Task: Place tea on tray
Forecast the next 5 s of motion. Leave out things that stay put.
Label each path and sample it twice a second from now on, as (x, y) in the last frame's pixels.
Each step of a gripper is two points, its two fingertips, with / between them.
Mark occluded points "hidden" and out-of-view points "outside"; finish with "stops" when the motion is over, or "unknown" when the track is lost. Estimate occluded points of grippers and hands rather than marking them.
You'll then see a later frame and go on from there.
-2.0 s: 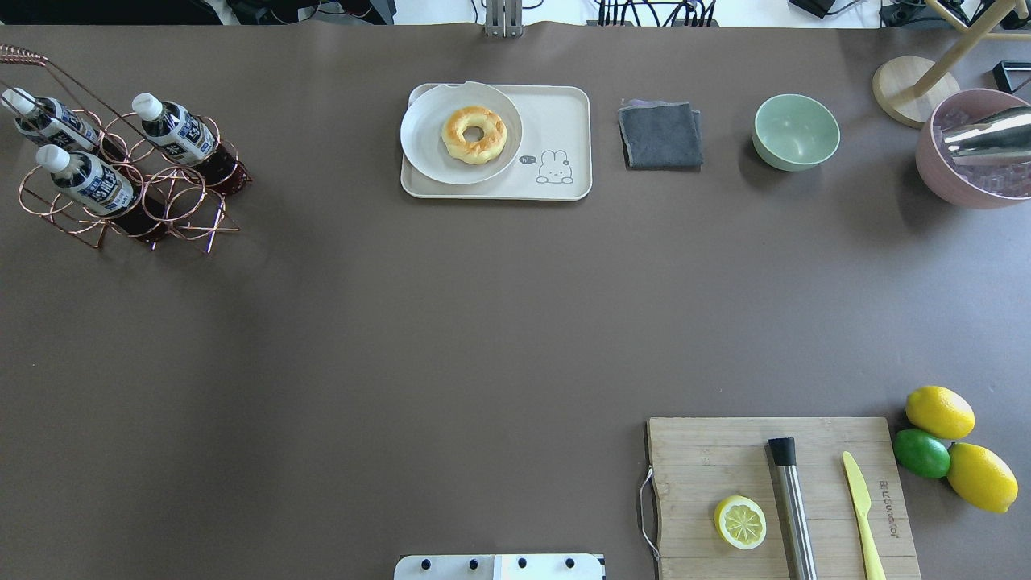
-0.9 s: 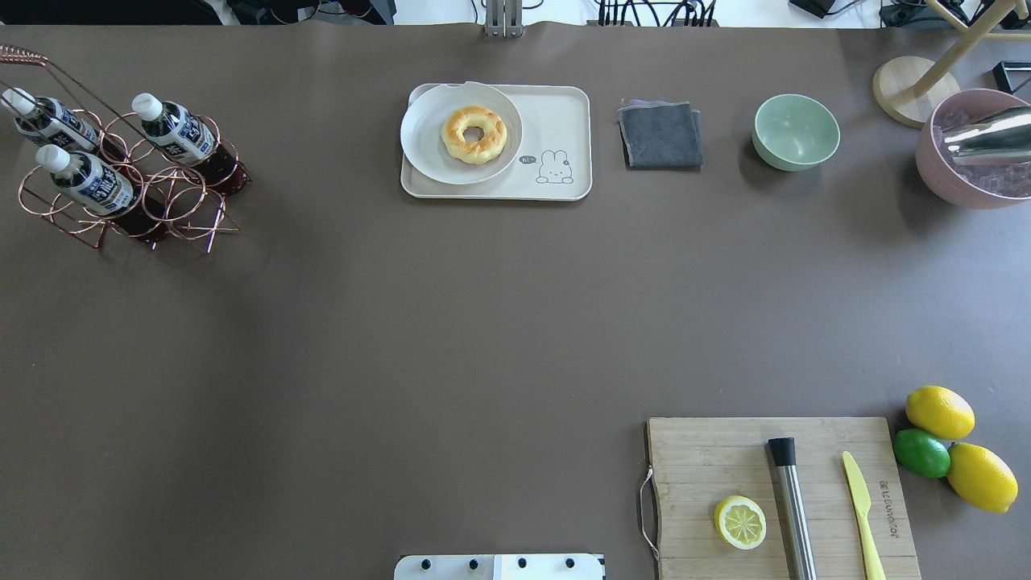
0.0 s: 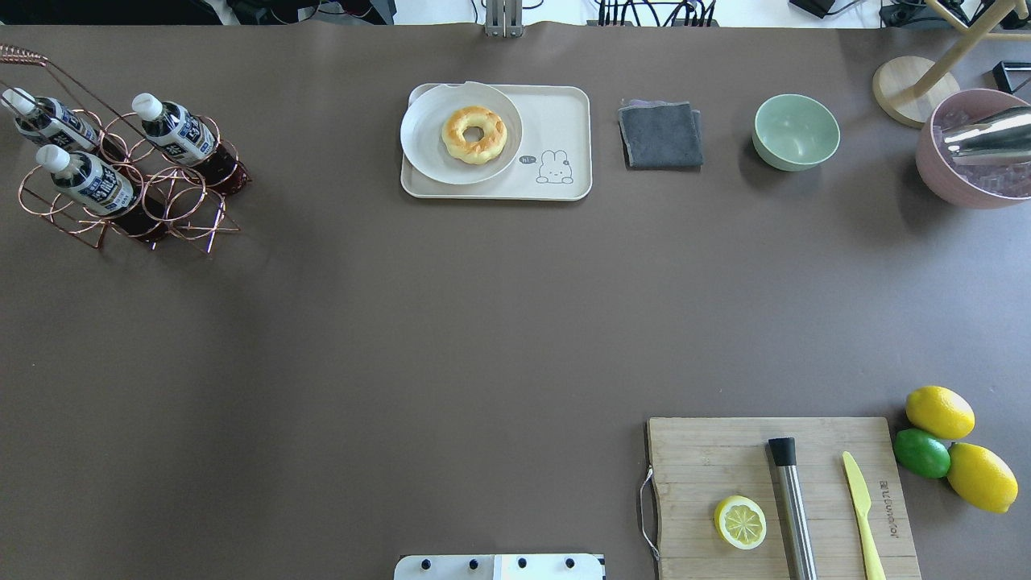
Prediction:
tea bottle with white cap: (105, 193) (105, 193) (105, 193) (105, 193) (105, 193) (105, 193) (104, 193) (98, 188) (77, 173) (55, 158) (31, 152)
left gripper: outside outside outside outside (45, 174)/(10, 116) (76, 169)/(45, 123) (72, 175)/(78, 145) (64, 169)/(72, 155) outside outside outside

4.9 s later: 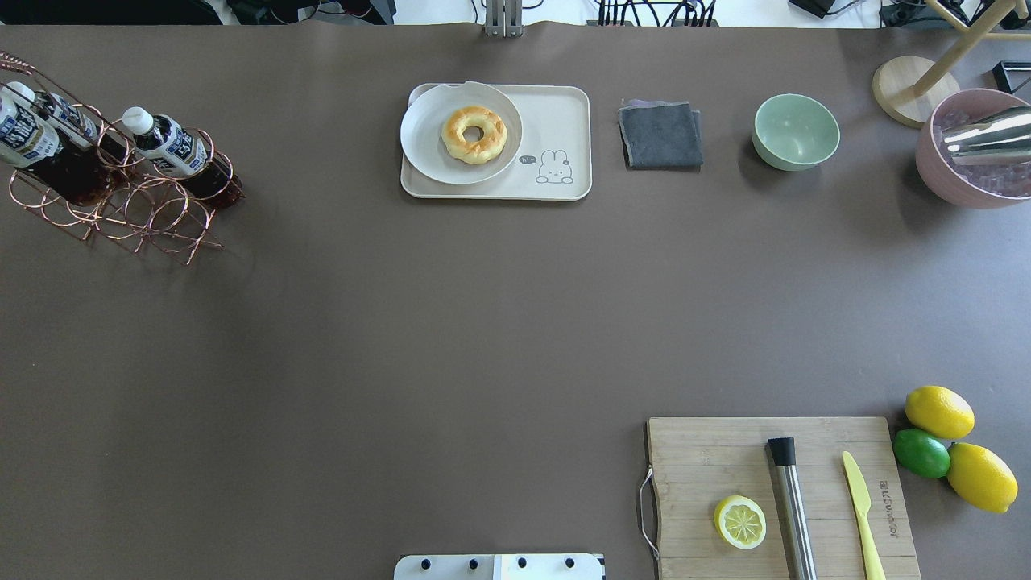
tea bottle with white cap: (39, 147) (9, 167) (106, 200) (222, 234) (354, 267) (458, 294) (491, 310) (498, 319) (499, 323) stops
left gripper: outside outside outside (163, 197)/(184, 180) (313, 233)/(339, 221) (432, 262)/(461, 256) (471, 282)/(500, 278) (481, 294)/(510, 291) (482, 300)/(511, 296) (484, 305)/(513, 302) (476, 307)/(519, 302)

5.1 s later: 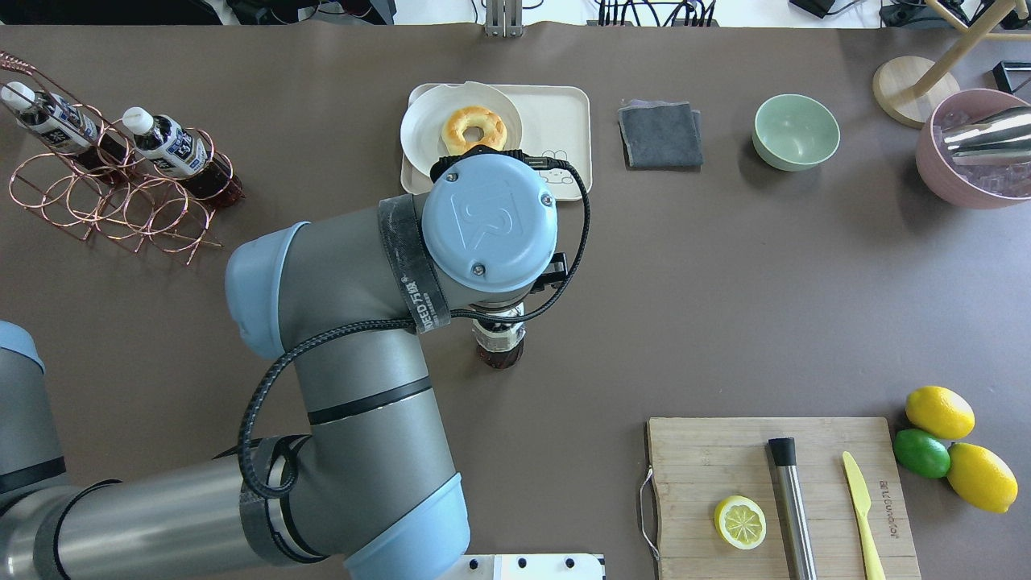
tea bottle with white cap: (499, 329) (499, 329) (499, 329) (499, 329) (499, 329) (499, 329) (499, 329) (499, 329) (499, 329) (500, 325) (515, 269)
left gripper: (470, 306)/(522, 301) (387, 285)/(436, 276) (278, 263)/(321, 247) (167, 241)/(204, 217) (46, 215)/(77, 185) (17, 213)/(45, 181) (5, 208)/(26, 178) outside outside outside outside
right gripper: outside (999, 235)/(1029, 245) (859, 253)/(910, 264) (706, 272)/(780, 285) (558, 309)/(639, 320) (483, 308)/(564, 318) (456, 304)/(539, 312) (450, 304)/(536, 311) (448, 306)/(538, 311) (481, 307)/(518, 307) (497, 242)/(531, 242)

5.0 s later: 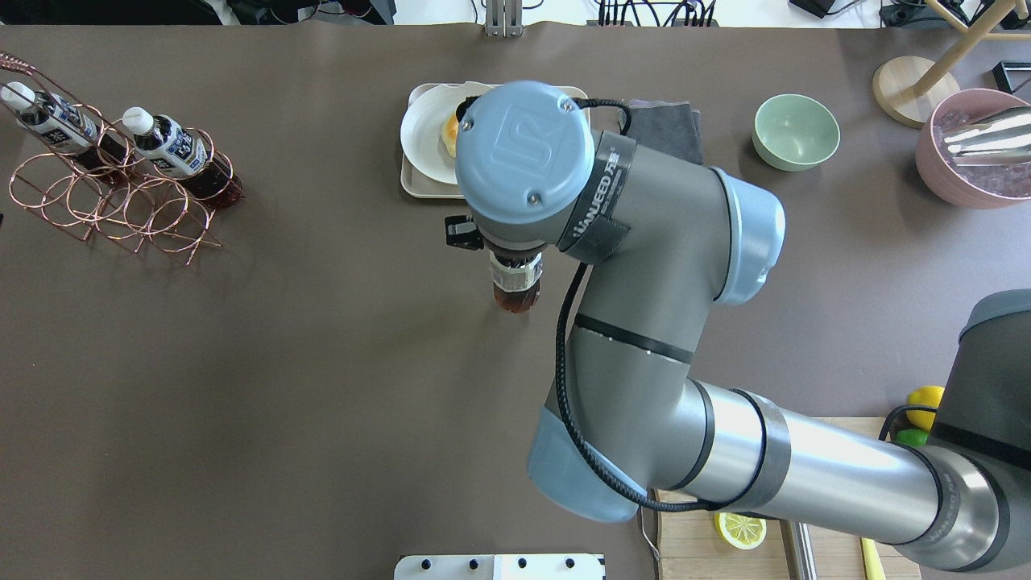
tea bottle with white cap: (515, 267) (533, 163) (561, 95) stops
right gripper: (498, 240)/(532, 240) (516, 123)/(550, 124) (551, 43)/(582, 45) (551, 41)/(588, 42) (612, 45)/(665, 43) (694, 51)/(765, 45) (831, 91)/(901, 82) outside outside outside outside

